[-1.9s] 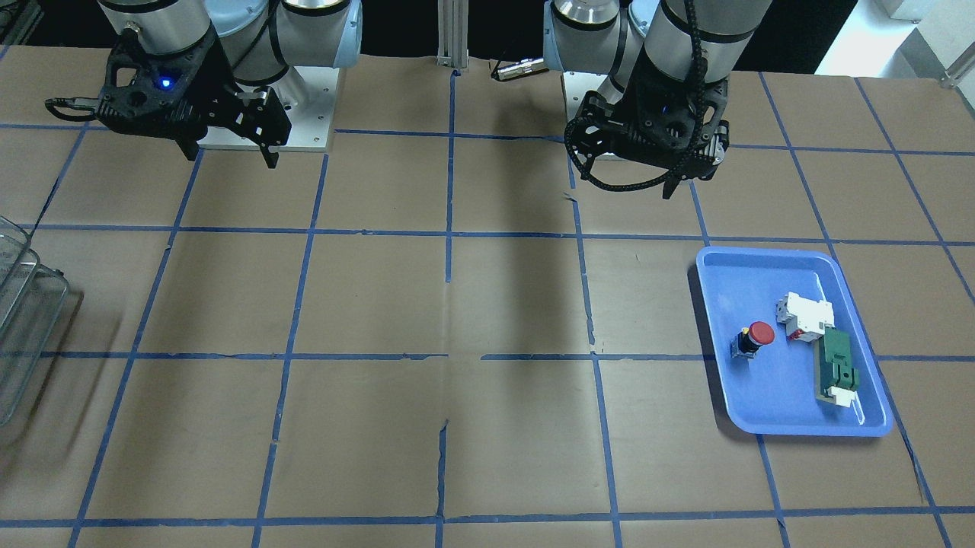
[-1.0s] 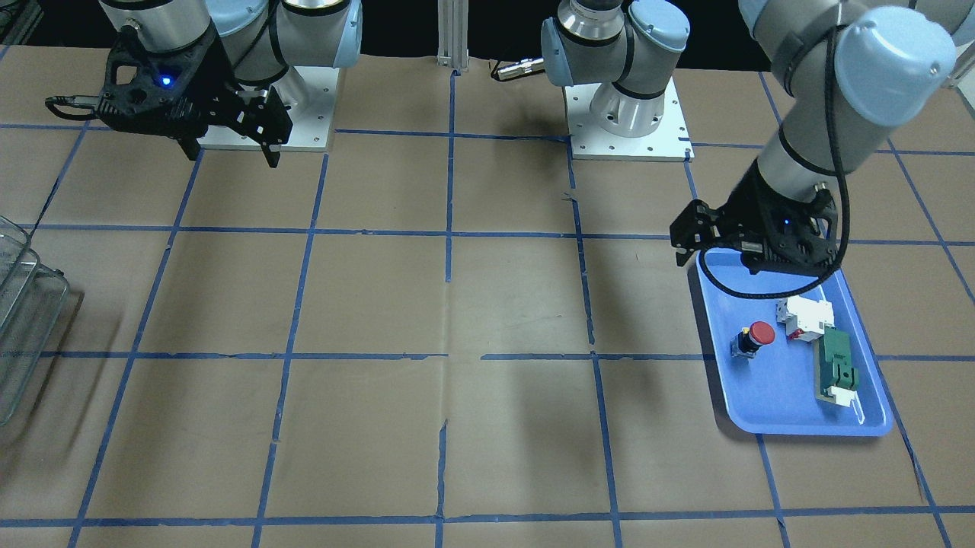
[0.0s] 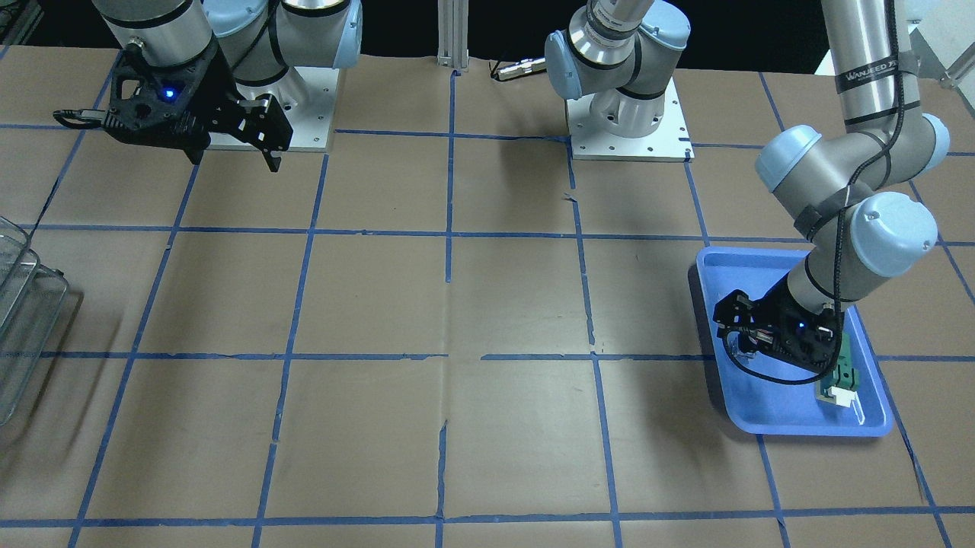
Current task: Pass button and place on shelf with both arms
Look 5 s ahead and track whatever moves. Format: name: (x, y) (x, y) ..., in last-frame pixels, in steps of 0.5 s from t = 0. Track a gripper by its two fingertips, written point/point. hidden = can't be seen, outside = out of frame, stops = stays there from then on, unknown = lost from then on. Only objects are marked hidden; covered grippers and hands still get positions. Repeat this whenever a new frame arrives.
red push button: (753, 339) (753, 339) (750, 339) (709, 330) (630, 312) (492, 281) (417, 245) (364, 207) (321, 179) (307, 184) (301, 179)
robot's left gripper: (776, 353)/(720, 334) (777, 347)/(726, 330) (772, 346)/(750, 340) (743, 337)/(722, 330) (641, 327)/(625, 319) (494, 291)/(480, 283) (404, 236)/(390, 223) (357, 203)/(341, 187) (329, 187)/(311, 169) (313, 191)/(294, 173) (300, 182)/(280, 162)
robot's right gripper: (273, 166)/(202, 159) (273, 167)/(201, 160) (271, 166)/(200, 159) (269, 168)/(197, 160) (236, 177)/(174, 166) (234, 177)/(189, 162) (247, 187)/(230, 161) (229, 214)/(237, 170) (257, 214)/(267, 163) (266, 206)/(278, 152) (267, 207)/(280, 153)

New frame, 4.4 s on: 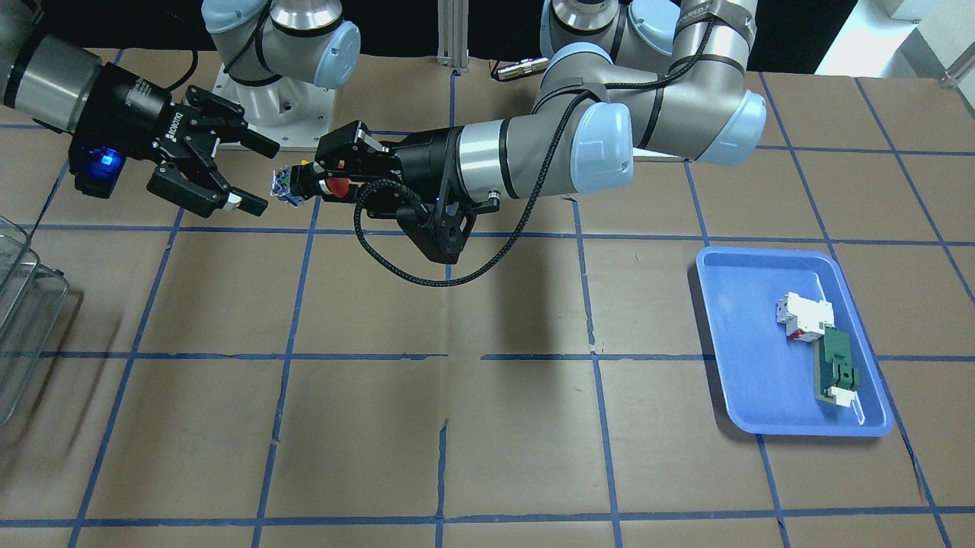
red push button: (308, 184) (302, 179) (297, 174) (291, 169) (275, 168) (259, 166) (242, 165) hidden hidden hidden hidden
robot's left gripper: (315, 192)/(297, 174) (300, 183)/(280, 163) (298, 178)/(278, 158) (299, 179)/(279, 159) (306, 183)/(276, 153) (328, 184)/(279, 131) (388, 220)/(336, 174) (466, 224)/(403, 194) (577, 198)/(509, 187) (653, 193)/(580, 188) (685, 192)/(612, 189)
robot's right gripper: (265, 207)/(277, 153) (267, 207)/(280, 153) (269, 205)/(282, 151) (280, 199)/(288, 161) (284, 191)/(289, 166) (275, 192)/(279, 168) (210, 190)/(202, 172) (57, 209)/(33, 196) outside outside outside

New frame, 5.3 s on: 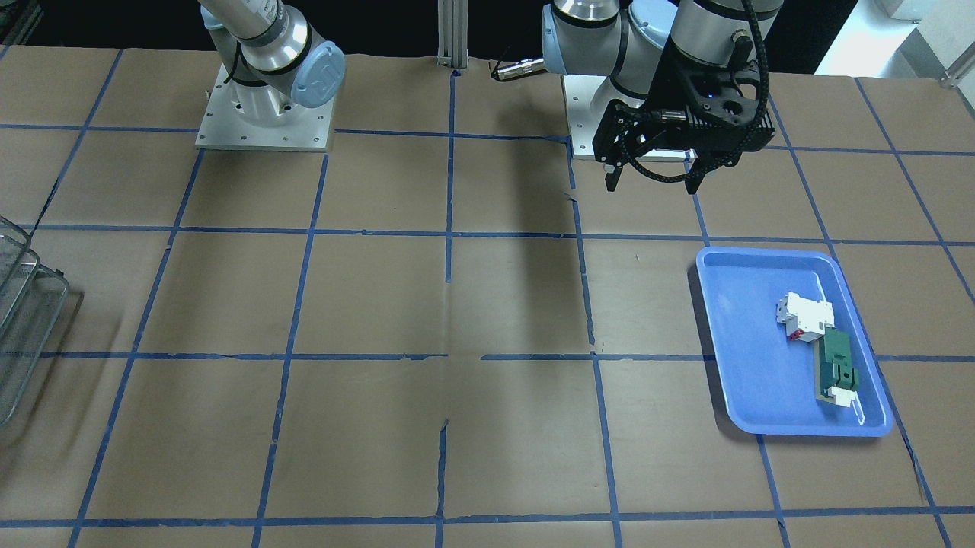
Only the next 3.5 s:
robot's left gripper: (684, 191)/(611, 189) (686, 190)/(613, 187) (675, 182)/(604, 177) (679, 179)/(607, 173) (692, 182)/(620, 175) stops
robot's right gripper: outside outside (127, 166)/(53, 159) (239, 151)/(167, 143) (275, 148)/(203, 138) stops

